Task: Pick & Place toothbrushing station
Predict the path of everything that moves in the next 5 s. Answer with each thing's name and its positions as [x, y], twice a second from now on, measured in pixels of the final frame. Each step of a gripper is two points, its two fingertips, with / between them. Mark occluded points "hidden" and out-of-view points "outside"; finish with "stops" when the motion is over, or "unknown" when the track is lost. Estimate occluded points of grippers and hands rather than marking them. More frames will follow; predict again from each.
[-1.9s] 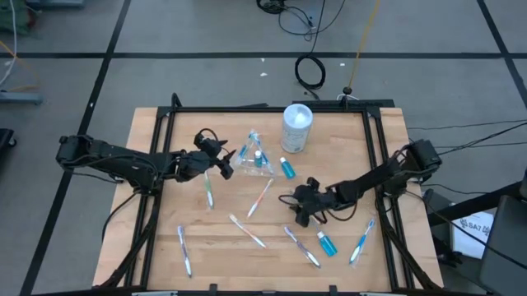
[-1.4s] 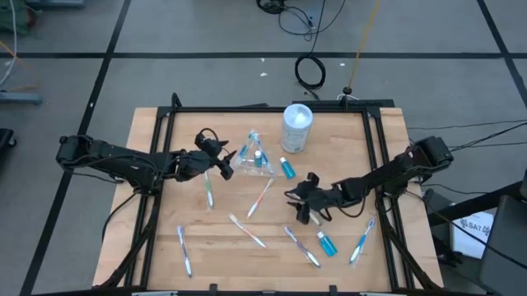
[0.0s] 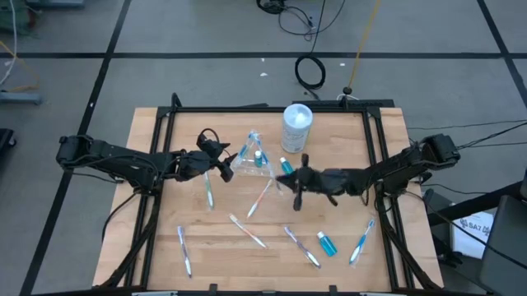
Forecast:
purple and white toothbrush: [275, 178] [272, 168] [269, 158] [266, 154] stops
robot's left gripper: [231, 144]/[238, 154] [231, 144]/[238, 154] [231, 144]/[238, 154] [236, 154]/[242, 164] [240, 165]/[244, 176] [232, 178]/[237, 188] [207, 217]/[217, 219] [186, 240]/[199, 239] [173, 243]/[186, 242] [179, 239]/[191, 242] [182, 239]/[193, 242]
robot's right gripper: [275, 177]/[275, 177] [273, 150]/[273, 150] [270, 152]/[270, 152] [270, 158]/[271, 156] [272, 159]/[275, 150] [277, 153]/[281, 143] [280, 137]/[285, 128] [283, 128]/[288, 119] stops

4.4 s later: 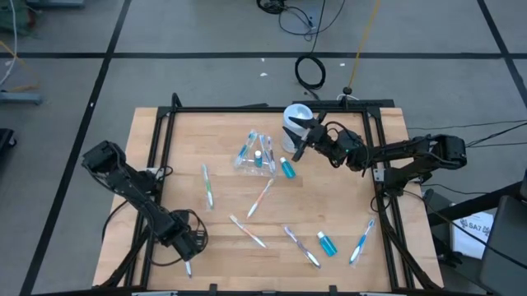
purple and white toothbrush: [184, 251] [185, 251] [186, 251] [186, 251] [194, 236] [204, 218] [215, 180] [232, 156] [245, 150] stops
robot's left gripper: [175, 240]/[187, 241] [182, 239]/[193, 242] [182, 239]/[193, 241] [184, 239]/[192, 240] [189, 237]/[192, 237] [201, 222]/[202, 223] [220, 164]/[220, 164] [238, 134]/[239, 135] [246, 144]/[246, 145] [247, 150]/[247, 150] [245, 150]/[248, 153]
robot's right gripper: [283, 126]/[289, 118] [283, 127]/[288, 118] [283, 127]/[288, 119] [282, 131]/[287, 123] [310, 148]/[316, 141] [311, 146]/[317, 140] [311, 147]/[317, 141] [308, 155]/[313, 149] [306, 160]/[311, 154] stops

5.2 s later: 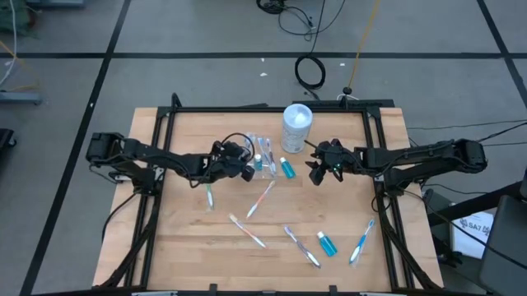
blue and white toothbrush: [361, 241] [361, 241] [361, 241] [361, 241] [361, 241] [361, 241] [361, 241] [362, 241] [362, 242] [354, 234] [334, 213]
robot's left gripper: [245, 150]/[249, 154] [242, 159]/[246, 163] [239, 179]/[242, 183] [221, 182]/[225, 186] [219, 168]/[222, 173] [224, 166]/[227, 171] stops
robot's right gripper: [305, 162]/[310, 156] [305, 162]/[310, 156] [305, 162]/[310, 156] [294, 173]/[297, 166] [282, 201]/[284, 195] [324, 223]/[330, 220] [353, 234]/[362, 233] [360, 244]/[369, 243] [360, 244]/[368, 243] [357, 240]/[361, 240] [348, 235]/[349, 235]

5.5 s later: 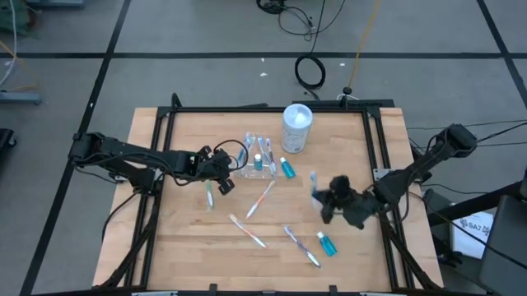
blue and white toothbrush: [315, 192] [286, 165] [280, 163] [273, 161] [265, 165] stops
green and white toothbrush: [208, 187] [208, 187] [208, 187] [208, 187] [208, 187] [208, 187] [208, 187] [208, 187] [203, 183] [213, 170] [227, 144]
robot's left gripper: [228, 165]/[231, 170] [229, 167]/[232, 171] [229, 167]/[232, 172] [224, 168]/[228, 173] [205, 169]/[210, 172] [199, 176]/[205, 177] [201, 178]/[207, 178] [200, 178]/[206, 178] [205, 177]/[205, 177] [218, 160]/[218, 160] [229, 136]/[230, 136]
robot's right gripper: [312, 193]/[313, 192] [277, 164]/[278, 163] [275, 160]/[276, 159] [275, 166]/[277, 163] [278, 154]/[282, 147] [283, 149]/[287, 141] [284, 139]/[289, 132] stops

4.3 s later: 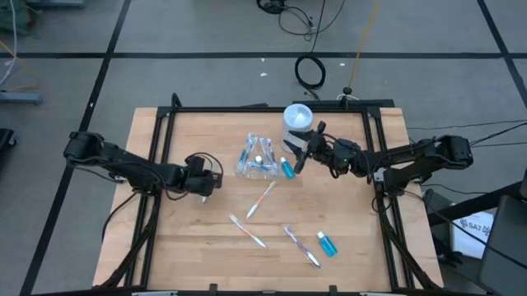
green and white toothbrush: [207, 180] [222, 154] [238, 146] [246, 152] stops
robot's left gripper: [212, 172]/[212, 172] [223, 142]/[224, 142] [244, 138]/[244, 138] [246, 149]/[246, 149] [244, 154]/[244, 154] [243, 154]/[248, 158] [239, 153]/[245, 159] [240, 156]/[244, 162] [235, 143]/[240, 150] stops
robot's right gripper: [284, 139]/[289, 131] [284, 140]/[289, 133] [284, 141]/[289, 133] [284, 143]/[289, 136] [284, 145]/[288, 138] [284, 146]/[288, 139] [284, 147]/[288, 140] [280, 174]/[281, 166] [276, 195]/[277, 186] [284, 185]/[287, 177] [290, 171]/[297, 162]

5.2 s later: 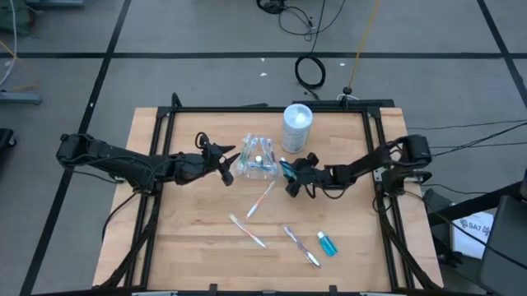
small teal mouthwash bottle: [287, 168] [285, 170] [286, 171] [291, 160] [278, 167] [273, 168] [273, 166] [273, 166] [273, 166] [273, 166] [268, 161]
robot's left gripper: [236, 147]/[240, 153] [236, 147]/[240, 153] [236, 147]/[240, 154] [237, 147]/[241, 154] [247, 156]/[248, 163] [256, 161]/[258, 170] [264, 159]/[266, 170] [268, 161]/[270, 170] [268, 162]/[269, 168] stops
robot's right gripper: [283, 174]/[290, 165] [285, 175]/[290, 167] [286, 174]/[291, 167] [289, 164]/[294, 157] [278, 173]/[279, 163] [272, 171]/[273, 162] [271, 169]/[273, 160] [272, 169]/[273, 160] [272, 169]/[273, 160] [271, 172]/[274, 160] [278, 173]/[282, 160]

